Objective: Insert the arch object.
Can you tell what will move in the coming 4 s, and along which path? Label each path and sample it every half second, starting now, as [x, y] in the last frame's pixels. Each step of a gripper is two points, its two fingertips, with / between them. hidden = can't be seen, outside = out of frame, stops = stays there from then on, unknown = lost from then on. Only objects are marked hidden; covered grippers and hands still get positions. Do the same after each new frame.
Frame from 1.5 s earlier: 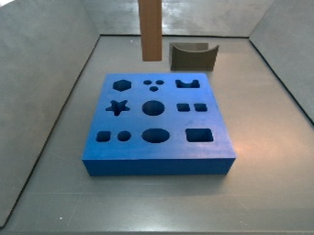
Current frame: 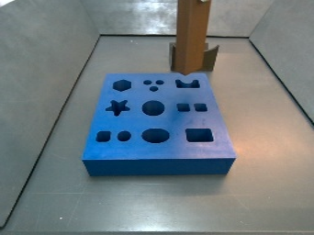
brown arch peg: [191, 31] [193, 37] [194, 42] [193, 47] [193, 47] [192, 48] [190, 55] [188, 64] [185, 67]
gripper: outside [208, 13]/[197, 7] [200, 25]/[196, 17] [198, 30]/[196, 23] [198, 30]/[195, 22] [198, 30]/[195, 22] [195, 41]/[191, 33] [193, 54]/[189, 45] [188, 56]/[185, 47]

